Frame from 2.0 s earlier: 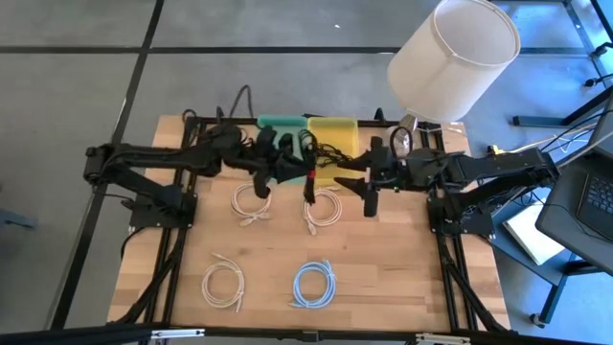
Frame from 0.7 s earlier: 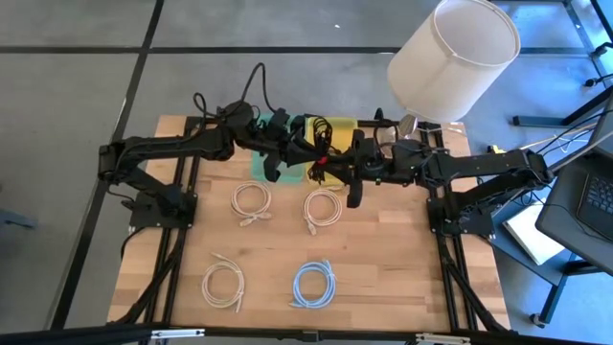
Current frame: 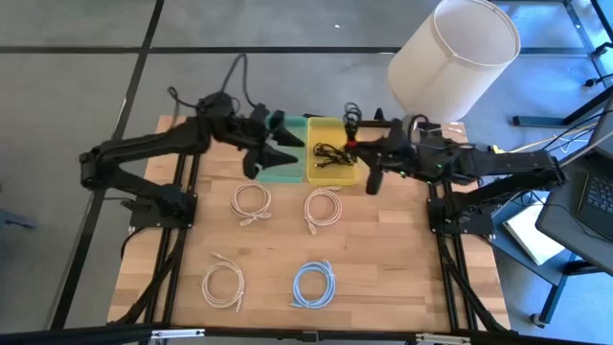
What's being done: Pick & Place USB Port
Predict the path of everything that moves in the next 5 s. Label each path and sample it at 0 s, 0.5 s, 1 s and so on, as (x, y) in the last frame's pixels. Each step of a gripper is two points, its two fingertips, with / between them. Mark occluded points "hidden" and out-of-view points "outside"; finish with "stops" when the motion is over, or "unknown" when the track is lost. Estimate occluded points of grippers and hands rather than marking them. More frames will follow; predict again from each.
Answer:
black cable with red tie: (351, 132) (334, 140) (331, 139) (329, 143) (329, 145) (329, 150) stops
robot's left gripper: (303, 148)/(297, 162) (268, 127)/(266, 144) (267, 131)/(265, 147) (267, 131)/(265, 147) (267, 135)/(264, 150) (268, 139)/(264, 155) (257, 160)/(256, 173) (236, 179)/(238, 190) (223, 193)/(230, 203) (227, 191)/(238, 196) (228, 194)/(239, 199)
robot's right gripper: (349, 144)/(350, 142) (341, 156)/(342, 155) (336, 148)/(337, 147) (335, 153)/(336, 153) (334, 157)/(336, 155) (331, 151)/(338, 144) (352, 173)/(354, 167) (357, 214)/(358, 208) (356, 211)/(356, 205) stops

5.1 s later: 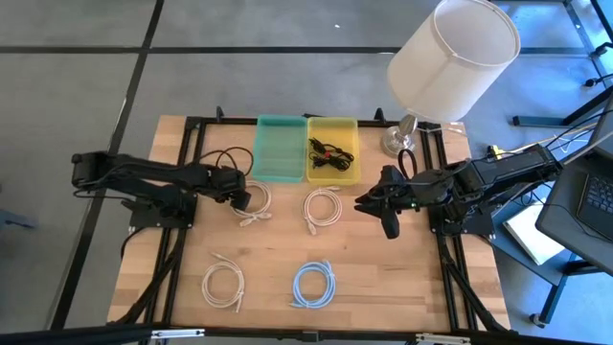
coiled white cable: (251, 201) (258, 195) (264, 189) (273, 172) (282, 145) (282, 148) (282, 151) stops
robot's left gripper: (227, 195)/(238, 200) (231, 198)/(233, 199) (242, 209)/(243, 210) (260, 149)/(261, 150) (267, 125)/(268, 126) (267, 132)/(268, 133) (272, 138)/(273, 139) (272, 137)/(277, 142) (266, 124)/(272, 131) (207, 179)/(211, 186) (203, 243)/(205, 250)
robot's right gripper: (355, 209)/(355, 202) (355, 209)/(355, 202) (355, 209)/(355, 203) (352, 203)/(353, 197) (350, 202)/(351, 196) (350, 199)/(351, 192) (350, 199)/(351, 192) (350, 199)/(351, 192) (351, 199)/(351, 193) (353, 194)/(353, 187) (352, 192)/(353, 185)

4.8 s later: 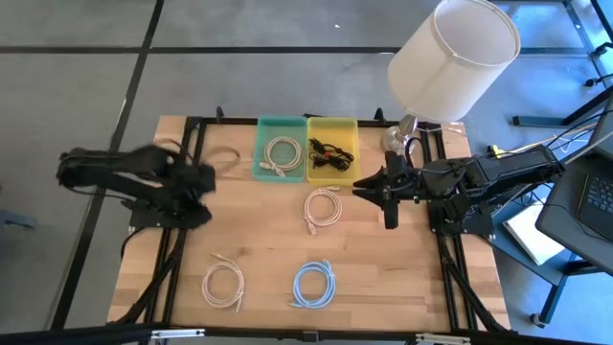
coiled white cable: (223, 284) (223, 284) (223, 284) (223, 284) (227, 279) (231, 275) (264, 203) (282, 159) (279, 158) (282, 156) (284, 154)
robot's left gripper: (200, 217)/(204, 224) (200, 265)/(199, 272) (206, 262)/(200, 270) (226, 259)/(221, 266) (232, 261)/(227, 269) (239, 254)/(239, 256) (267, 181)/(267, 183) (275, 139)/(275, 140) (273, 145)/(273, 146) (279, 145)/(279, 147) (282, 144)/(283, 146)
robot's right gripper: (352, 192)/(353, 185) (353, 187)/(354, 180) (357, 179)/(358, 172) (356, 181)/(356, 174) stops

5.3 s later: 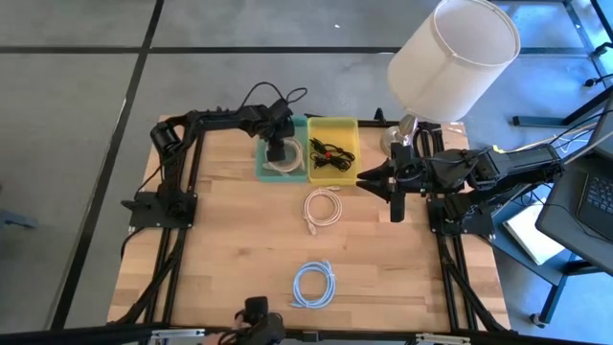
robot's left gripper: (280, 137)/(281, 144) (278, 131)/(280, 142) (262, 194)/(261, 206) (256, 187)/(258, 201) (245, 160)/(251, 174) (244, 157)/(249, 171) stops
robot's right gripper: (356, 184)/(357, 177) (358, 187)/(359, 181) (360, 196)/(361, 189) (345, 231)/(345, 224) (332, 227)/(331, 214) (325, 233)/(324, 221) (316, 229)/(316, 218) (318, 225)/(317, 213) (314, 220)/(313, 208) (317, 223)/(315, 212) (321, 218)/(321, 216)

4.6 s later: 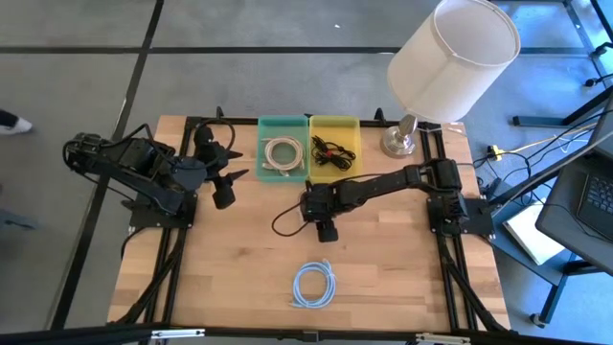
coiled white cable: (319, 202) (321, 203) (307, 181) (291, 171) (288, 170) (286, 161) (286, 163) (287, 162) (287, 164) stops
robot's left gripper: (243, 156)/(248, 170) (242, 156)/(247, 170) (242, 149)/(247, 163) (263, 133)/(265, 151) (276, 141)/(275, 158) (268, 151)/(267, 167) (266, 142)/(267, 159) (276, 136)/(278, 153) (279, 126)/(282, 143) (294, 141)/(295, 156) (286, 146)/(286, 149)
robot's right gripper: (318, 224)/(316, 213) (327, 219)/(326, 217) (312, 201)/(312, 198) (294, 198)/(294, 195) (289, 195)/(288, 192) (294, 186)/(294, 184) (292, 185)/(292, 183) (291, 184)/(290, 182) (291, 191)/(290, 189) (291, 193)/(290, 190) (292, 183)/(291, 180)

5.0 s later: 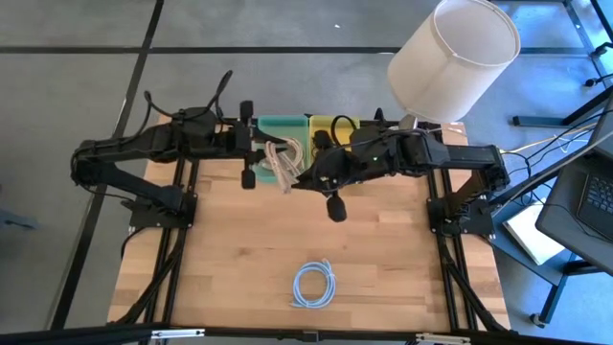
coiled white cable: (284, 166) (285, 157) (286, 149) (282, 150) stops
robot's left gripper: (286, 146)/(286, 149) (270, 146)/(270, 147) (275, 128)/(275, 129) (274, 136)/(274, 137) (278, 138)/(278, 139) (278, 131)/(279, 138) (272, 109)/(274, 121) (221, 171)/(220, 180) (231, 184)/(227, 194) (232, 178)/(229, 189) (233, 174)/(230, 185)
robot's right gripper: (292, 183)/(291, 180) (339, 154)/(343, 138) (355, 162)/(362, 148) (356, 168)/(360, 156) (356, 168)/(360, 156) (356, 168)/(360, 156) (356, 167)/(360, 155) (356, 214)/(359, 203) (322, 257)/(325, 249) (320, 273)/(322, 265) (315, 270)/(316, 263)

